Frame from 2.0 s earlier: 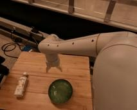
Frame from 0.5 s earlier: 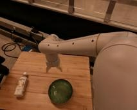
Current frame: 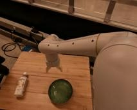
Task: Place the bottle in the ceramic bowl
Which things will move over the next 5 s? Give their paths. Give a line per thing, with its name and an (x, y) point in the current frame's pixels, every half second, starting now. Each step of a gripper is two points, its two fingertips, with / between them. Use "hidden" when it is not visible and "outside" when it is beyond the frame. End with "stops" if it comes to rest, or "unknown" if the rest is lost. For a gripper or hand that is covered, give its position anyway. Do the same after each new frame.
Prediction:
robot's right gripper: (49, 72)/(62, 71) (47, 71)/(61, 69) (35, 69)/(48, 65) (21, 74)/(35, 69) (22, 74)/(35, 69) (11, 82)/(26, 76) (7, 86)/(21, 78) (11, 84)/(25, 76) (16, 84)/(29, 77) (16, 83)/(29, 77) (16, 85)/(28, 78)

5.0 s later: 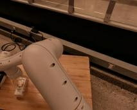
white plastic bottle: (21, 86) (21, 86) (24, 85) (24, 85) (23, 85) (23, 85) (24, 84) (28, 79) (36, 77) (39, 76) (46, 76)
robot's right gripper: (16, 85)/(28, 78) (17, 86)/(30, 79) (18, 89)/(30, 83) (22, 87)/(27, 85) (24, 86)/(25, 85) (24, 86)/(25, 85) (24, 86)/(25, 85) (29, 78)/(30, 77) (39, 75)/(40, 75) (38, 75)/(39, 75) (45, 75)/(46, 75)

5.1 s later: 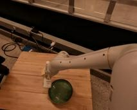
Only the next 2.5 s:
white plastic bottle: (48, 76) (51, 77) (56, 79) (59, 80) stops
robot's right gripper: (46, 75)/(47, 75) (50, 76)/(51, 76) (58, 78)/(59, 78) (57, 77)/(62, 78) (53, 76)/(67, 79) (52, 76)/(67, 79)

